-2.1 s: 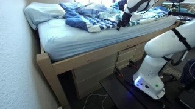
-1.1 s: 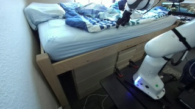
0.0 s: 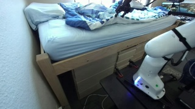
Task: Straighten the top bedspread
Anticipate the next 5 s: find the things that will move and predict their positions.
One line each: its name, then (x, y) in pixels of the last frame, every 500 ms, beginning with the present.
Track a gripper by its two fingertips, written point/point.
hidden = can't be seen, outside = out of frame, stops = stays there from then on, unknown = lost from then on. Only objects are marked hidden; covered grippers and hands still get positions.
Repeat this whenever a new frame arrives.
gripper: (122, 17)/(116, 17) (123, 11)/(116, 11) (121, 8)/(115, 8) (121, 6)/(114, 6) (122, 6)/(116, 4) (123, 7)/(117, 5) (124, 12)/(119, 8) (123, 15)/(118, 11) (122, 16)/(118, 12) (119, 15)/(116, 13) (116, 13)/(115, 12)

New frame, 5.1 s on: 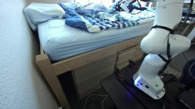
gripper: (115, 12)/(115, 12) (111, 7)/(111, 7) (108, 6)/(108, 6) (108, 6)/(108, 6) (108, 2)/(108, 2) outside outside outside outside outside outside

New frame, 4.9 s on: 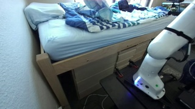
blue and white patterned bedspread: (108, 15) (105, 15) (104, 15) (103, 15) (103, 15) (105, 16) (106, 16) stops
gripper: outside outside outside outside outside (73, 3)/(72, 3) (72, 8)/(72, 8) (75, 18)/(75, 18) (77, 24)/(77, 24) (77, 25)/(77, 25) (78, 27)/(75, 24)

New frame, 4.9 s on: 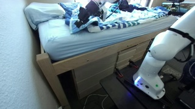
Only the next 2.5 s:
gripper: (78, 27)/(76, 25) (78, 23)/(75, 18) (79, 16)/(76, 12) (85, 10)/(82, 7) (95, 4)/(91, 2) (105, 2)/(100, 2)

